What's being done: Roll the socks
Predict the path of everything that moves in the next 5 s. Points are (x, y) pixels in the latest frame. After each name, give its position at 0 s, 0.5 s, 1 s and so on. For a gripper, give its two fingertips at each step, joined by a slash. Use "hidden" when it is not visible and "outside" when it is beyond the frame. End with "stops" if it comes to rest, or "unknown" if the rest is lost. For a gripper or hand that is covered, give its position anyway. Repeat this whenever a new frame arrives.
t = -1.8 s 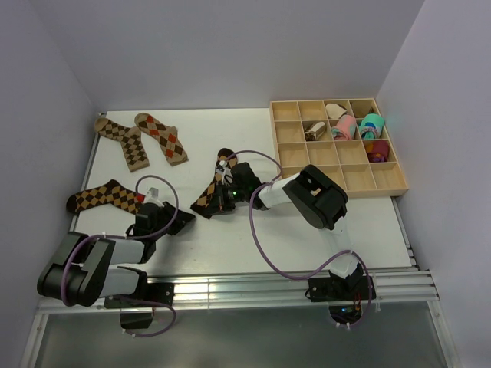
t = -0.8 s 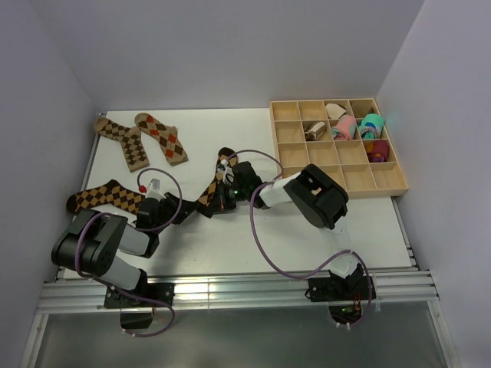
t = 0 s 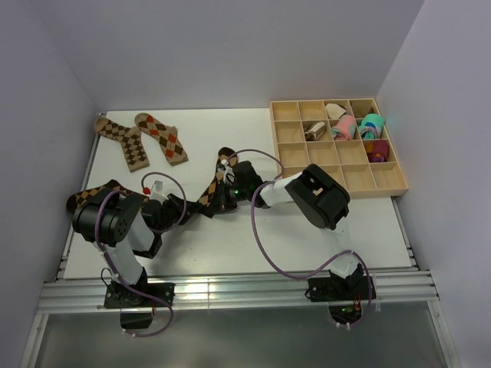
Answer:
robot's left gripper: (201, 204)/(202, 204) (202, 202)/(203, 202) (203, 202)/(204, 201) (204, 202)/(204, 201) (204, 201)/(204, 201) (204, 201)/(204, 201) (204, 201)/(205, 201) (204, 201)/(205, 200) (200, 194)/(202, 193) (194, 195)/(197, 193) (197, 205)/(200, 202)
robot's right gripper: (207, 212)/(208, 212) (219, 206)/(222, 204) (206, 210)/(207, 209) (207, 211)/(207, 211) (204, 216)/(208, 209) (206, 215)/(210, 208) (208, 213)/(211, 207) (210, 210)/(211, 207) (209, 209)/(209, 209) (207, 216)/(207, 216) (210, 215)/(210, 215)

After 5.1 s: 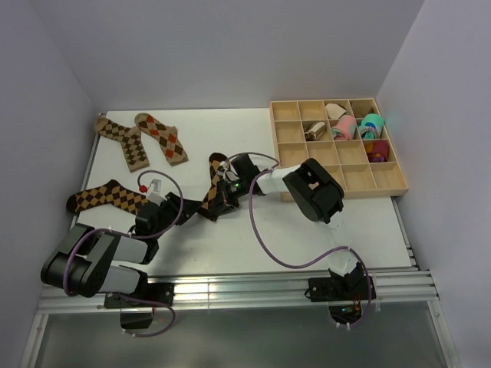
robot's left gripper: (198, 204)/(201, 202) (203, 206)/(206, 204) (205, 205)/(207, 203) (206, 204)/(208, 202) (207, 203)/(209, 202) (202, 203)/(206, 200) (179, 206)/(191, 191) (179, 222)/(190, 209) (183, 215)/(192, 204) (186, 213)/(192, 205) (192, 207)/(194, 204)

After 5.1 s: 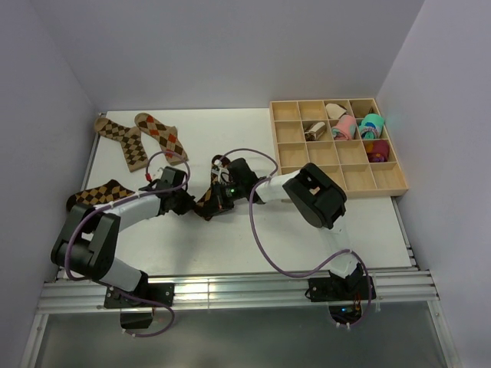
robot's left gripper: (193, 206)/(194, 205) (194, 207)/(196, 206) (196, 207)/(197, 206) (196, 207)/(197, 206) (191, 206)/(197, 203) (182, 208)/(197, 195) (186, 217)/(198, 204) (189, 216)/(199, 204) (192, 213)/(200, 203) (196, 208)/(197, 207) (196, 205)/(197, 204)
robot's right gripper: (205, 215)/(205, 215) (215, 210)/(220, 207) (202, 221)/(207, 214) (206, 218)/(209, 214) (206, 214)/(206, 214) (206, 216)/(206, 216) (210, 216)/(210, 216) (210, 216)/(210, 216) (210, 215)/(210, 215) (210, 215)/(210, 215) (214, 213)/(221, 209)

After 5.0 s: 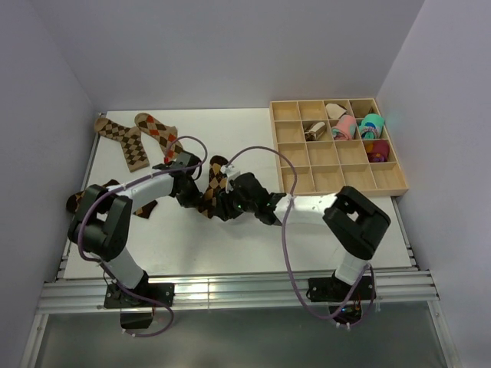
dark brown argyle sock: (215, 188) (217, 189) (217, 191) (215, 192) (215, 194) (217, 195) (218, 195) (219, 196) stops
robot's left gripper: (196, 205)/(198, 204) (194, 208)/(196, 207) (194, 208)/(196, 208) (191, 206)/(196, 203) (183, 206)/(196, 194) (190, 217)/(201, 204) (194, 219)/(203, 207) (201, 213)/(204, 208) (202, 210)/(203, 209) stops
robot's right gripper: (213, 212)/(221, 208) (198, 219)/(207, 208) (197, 221)/(203, 213) (200, 215)/(200, 215) (205, 215)/(205, 215) (206, 216)/(206, 216) (207, 216)/(207, 216) (207, 215)/(207, 215) (209, 206)/(217, 207) (201, 222)/(208, 216) (205, 226)/(214, 217)

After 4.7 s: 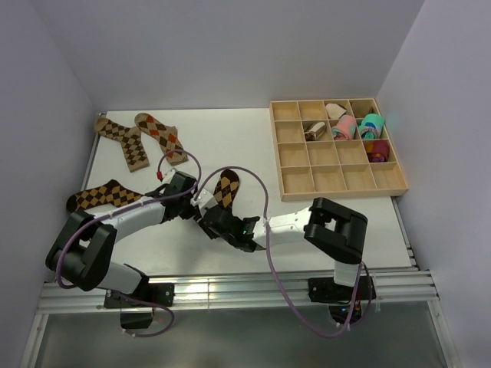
robot's left gripper: (198, 210)/(200, 209) (199, 211)/(201, 209) (199, 211)/(201, 209) (191, 219)/(201, 206) (194, 218)/(204, 206) (202, 216)/(208, 208) (210, 208)/(211, 207) (207, 210)/(208, 209) (206, 211)/(207, 210) (201, 211)/(202, 210) (192, 217)/(201, 207)
robot's right gripper: (204, 223)/(212, 215) (205, 227)/(214, 219) (207, 222)/(207, 222) (216, 218)/(216, 218) (217, 220)/(217, 220) (218, 220)/(218, 220) (218, 218)/(221, 218) (214, 216)/(223, 209) (208, 224)/(216, 215) (207, 220)/(210, 217) (208, 221)/(211, 219)

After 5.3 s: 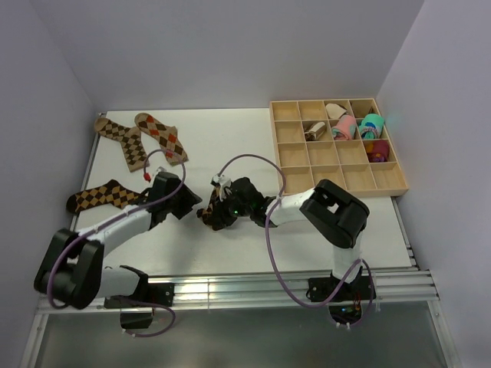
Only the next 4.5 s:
robot's left gripper: (192, 208)/(201, 199) (207, 204)/(215, 198) (217, 199)/(217, 199) (215, 197)/(215, 197) (200, 198)/(202, 196) (178, 200)/(191, 184) (191, 230)/(202, 214) (199, 224)/(203, 218) stops
robot's right gripper: (209, 223)/(211, 220) (208, 223)/(211, 220) (208, 224)/(210, 221) (211, 227)/(213, 225) (209, 226)/(211, 225) (204, 225)/(206, 225) (204, 225)/(206, 225) (204, 226)/(206, 225) (209, 207)/(213, 205) (210, 199)/(213, 198)

